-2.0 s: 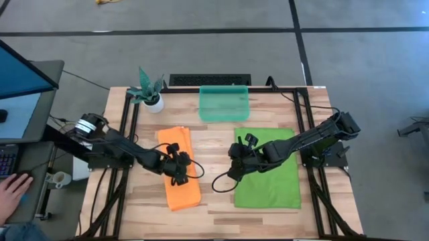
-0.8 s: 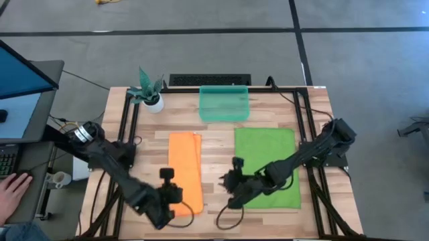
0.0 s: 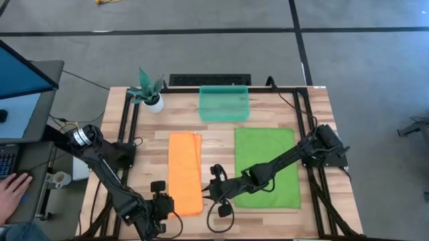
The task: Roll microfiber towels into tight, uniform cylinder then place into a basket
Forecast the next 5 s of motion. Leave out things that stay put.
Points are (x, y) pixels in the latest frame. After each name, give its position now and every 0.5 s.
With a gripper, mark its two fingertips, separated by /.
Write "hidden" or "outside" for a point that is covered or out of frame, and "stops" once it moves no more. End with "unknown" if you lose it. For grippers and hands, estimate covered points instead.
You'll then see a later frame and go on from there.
orange microfiber towel: (185, 173) (185, 173) (185, 173) (187, 170) (189, 168) (189, 167) (190, 167) (195, 177) (199, 185) (198, 179) (197, 175)
robot's left gripper: (173, 203)/(173, 209) (174, 211)/(174, 217) (178, 208)/(178, 214) (187, 202)/(187, 208) (190, 200)/(190, 203) (191, 199)/(191, 200) (190, 202)/(190, 203) (189, 212)/(189, 212) (181, 218)/(181, 218) (180, 193)/(180, 193) (181, 167)/(181, 167)
robot's right gripper: (203, 199)/(201, 192) (199, 211)/(194, 199) (204, 214)/(198, 204) (210, 210)/(203, 201) (214, 202)/(208, 194) (212, 201)/(211, 198) (215, 201)/(215, 200) (219, 209)/(219, 209) (219, 221)/(219, 221) (213, 194)/(213, 194) (210, 167)/(210, 166)

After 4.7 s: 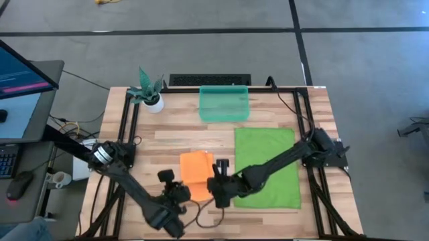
robot's left gripper: (181, 180)/(181, 180) (181, 164)/(181, 164) (183, 162)/(183, 162) (174, 157)/(176, 160) (174, 167)/(176, 171) (176, 168)/(178, 173) (185, 173)/(187, 178) (185, 182)/(187, 187) (186, 178)/(189, 183) stops
robot's right gripper: (211, 181)/(211, 180) (208, 162)/(208, 162) (208, 159)/(208, 159) (208, 157)/(208, 156) (205, 156)/(205, 155) (205, 154)/(208, 146) (232, 159)/(233, 153) (230, 193)/(229, 187) (213, 186)/(212, 182) (208, 187)/(208, 186) (210, 186)/(210, 186)

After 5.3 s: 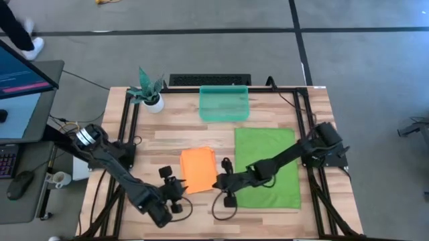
orange microfiber towel: (200, 170) (200, 170) (200, 170) (200, 170) (199, 170) (199, 170) (199, 170) (199, 170) (200, 177) (202, 185) (201, 181)
robot's left gripper: (186, 181)/(188, 186) (195, 194)/(195, 200) (194, 194)/(193, 200) (190, 191)/(190, 201) (191, 186)/(191, 196) (189, 184)/(190, 194) (188, 181)/(190, 190) (189, 184)/(190, 188) (189, 197)/(189, 198) (188, 208)/(188, 208) (190, 205)/(190, 205)
robot's right gripper: (213, 188)/(213, 187) (224, 194)/(224, 193) (220, 193)/(218, 188) (215, 197)/(212, 187) (216, 191)/(214, 180) (216, 190)/(214, 179) (214, 186)/(214, 177) (215, 186)/(214, 181) (218, 193)/(217, 193) (220, 201)/(220, 201) (217, 190)/(217, 190)

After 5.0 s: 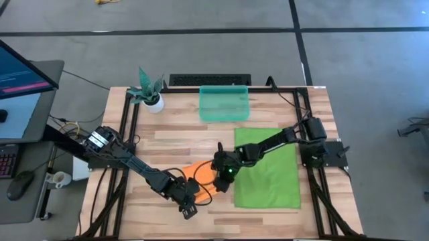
orange microfiber towel: (201, 181) (197, 178) (203, 190) (205, 186) (204, 180) stops
robot's left gripper: (190, 205)/(190, 205) (191, 202)/(191, 203) (187, 212)/(187, 213) (188, 205)/(189, 205) (188, 202)/(188, 203) (181, 204)/(182, 209) (200, 203)/(200, 206) (201, 195)/(201, 196) (198, 190)/(198, 190) stops
robot's right gripper: (217, 190)/(217, 190) (214, 180)/(214, 180) (222, 207)/(222, 207) (221, 195)/(221, 195) (220, 188)/(220, 188) (222, 187)/(222, 187) (222, 187)/(222, 187) (222, 187)/(222, 186) (222, 188)/(223, 187) (222, 192)/(225, 188) (224, 192)/(224, 185)

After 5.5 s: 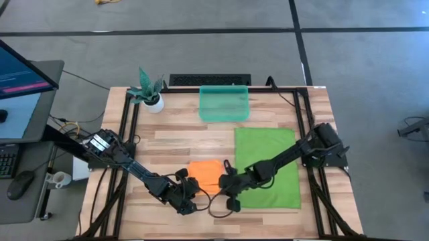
robot's right gripper: (219, 195)/(219, 195) (217, 189)/(217, 189) (217, 183)/(217, 183) (218, 182)/(218, 182) (217, 182)/(217, 182) (217, 183)/(218, 182) (216, 185)/(218, 182) (223, 184)/(224, 178) (228, 196)/(227, 189) (219, 195)/(216, 185) (219, 189)/(217, 180)

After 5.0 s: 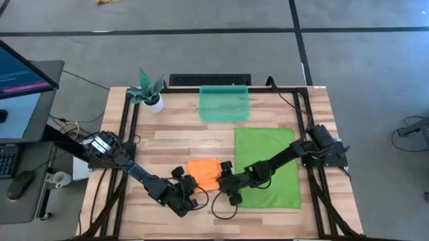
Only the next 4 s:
orange microfiber towel: (204, 175) (204, 175) (204, 174) (204, 173) (204, 172) (205, 173) (208, 188) (211, 195) (211, 192)
robot's left gripper: (196, 185)/(196, 185) (196, 183)/(197, 186) (195, 183)/(197, 189) (192, 188)/(192, 194) (192, 182)/(192, 188) (191, 182)/(191, 185) (190, 204)/(190, 204) (193, 214)/(193, 214) (191, 212)/(192, 214)
robot's right gripper: (219, 189)/(217, 180) (219, 185)/(219, 183) (219, 185)/(219, 184) (219, 185)/(219, 184) (219, 185)/(219, 184) (220, 189)/(220, 189) (226, 203)/(226, 202) (228, 203)/(228, 203) (225, 195)/(226, 195)

